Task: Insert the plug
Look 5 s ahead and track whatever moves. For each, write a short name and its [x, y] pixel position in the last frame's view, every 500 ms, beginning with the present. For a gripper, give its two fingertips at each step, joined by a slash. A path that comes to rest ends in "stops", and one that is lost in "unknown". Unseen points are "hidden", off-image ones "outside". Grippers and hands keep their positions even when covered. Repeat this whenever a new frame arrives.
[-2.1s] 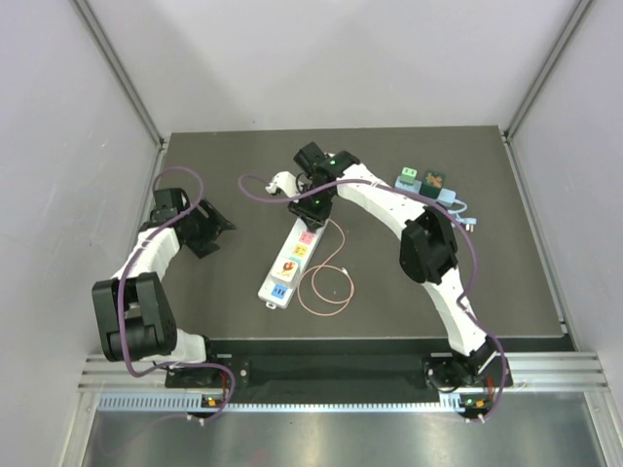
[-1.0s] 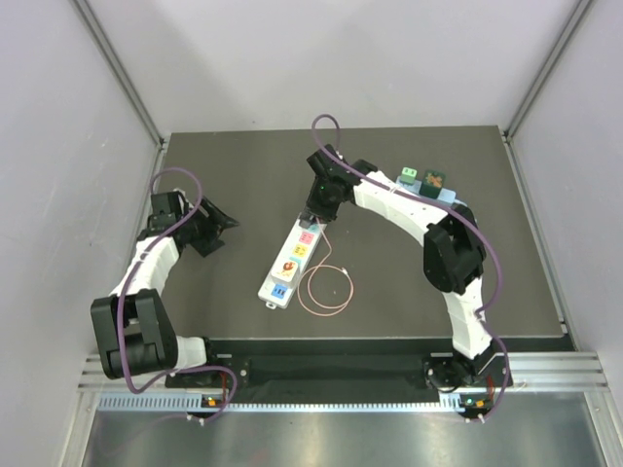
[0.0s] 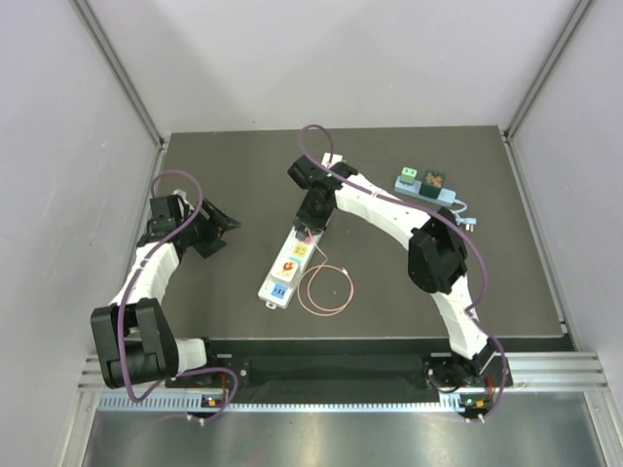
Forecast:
dark grey plug: [301, 234] [300, 244] [299, 245] stops
robot's right gripper: [300, 231]/[307, 234] [299, 241]/[306, 245] [300, 243]/[307, 246] [297, 242]/[304, 246] [296, 242]/[303, 245] [295, 244]/[302, 247] [293, 244]/[300, 247] [292, 246]/[299, 249] [292, 245]/[299, 248] [281, 234]/[304, 245] [299, 211]/[325, 223]

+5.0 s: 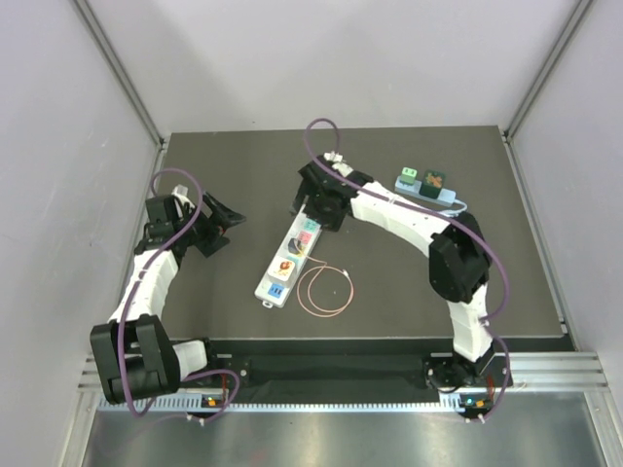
white charger block: [332, 162] hidden [331, 163] [329, 163] [327, 163] [328, 163] [328, 164] [312, 170] [292, 183] [284, 187] [284, 185]
robot's left gripper: [229, 239]/[245, 217] [238, 231]/[253, 213] [237, 229]/[252, 211] [236, 229]/[252, 211] [240, 227]/[256, 211] [250, 197]/[270, 185] [268, 165]/[286, 156] [272, 175]/[289, 166] [252, 188]/[274, 183] [263, 181]/[278, 194] [275, 175]/[284, 196]
robot's right gripper: [296, 213]/[322, 225] [320, 173]/[341, 180] [331, 154]/[350, 160] [328, 158]/[343, 164] [338, 161]/[346, 164] [350, 178]/[359, 180] [338, 147]/[346, 154] [322, 154]/[327, 158] [284, 172]/[289, 175] [300, 165]/[310, 172] [334, 126]/[347, 133]

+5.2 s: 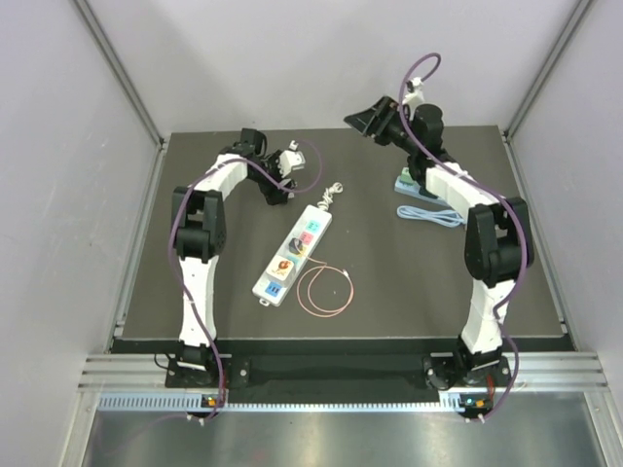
white charger block: [284, 184] [286, 166] [288, 148] [284, 132] [281, 143] [279, 147] [281, 146] [304, 151] [319, 173] [310, 203] [307, 211]
robot's left gripper: [279, 183]/[286, 202] [288, 177]/[298, 186] [297, 125]/[299, 118] [287, 136]/[282, 121] [287, 156]/[282, 139] [292, 159]/[285, 143] [290, 160]/[282, 144] [280, 179]/[275, 152] [239, 198]/[255, 182] [237, 204]/[255, 194] [230, 225]/[242, 213]
robot's right gripper: [346, 119]/[359, 125] [361, 131]/[383, 140] [346, 149]/[379, 142] [309, 175]/[340, 159] [288, 166]/[316, 148] [271, 162]/[291, 148] [273, 158]/[284, 150] [301, 158]/[310, 153] [323, 177]/[331, 170] [311, 208]/[317, 201] [311, 216]/[316, 209]

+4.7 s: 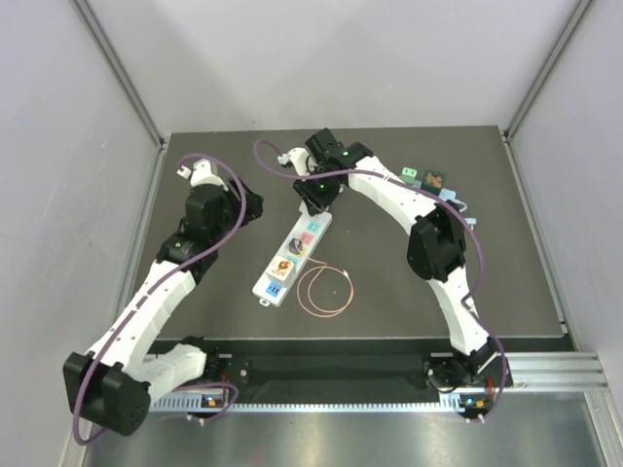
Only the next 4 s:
robot's left gripper: [239, 207]/[259, 198] [226, 233]/[237, 220] [224, 232]/[235, 219] [223, 232]/[234, 219] [222, 232]/[234, 219] [223, 226]/[235, 213] [221, 211]/[241, 192] [269, 198]/[293, 198] [272, 205]/[293, 212]
robot's right gripper: [311, 214]/[317, 207] [311, 222]/[316, 215] [310, 223]/[314, 216] [309, 225]/[313, 217] [307, 227]/[311, 219] [305, 226]/[311, 217] [289, 210]/[310, 186] [373, 202]/[406, 196] [401, 214]/[434, 215]

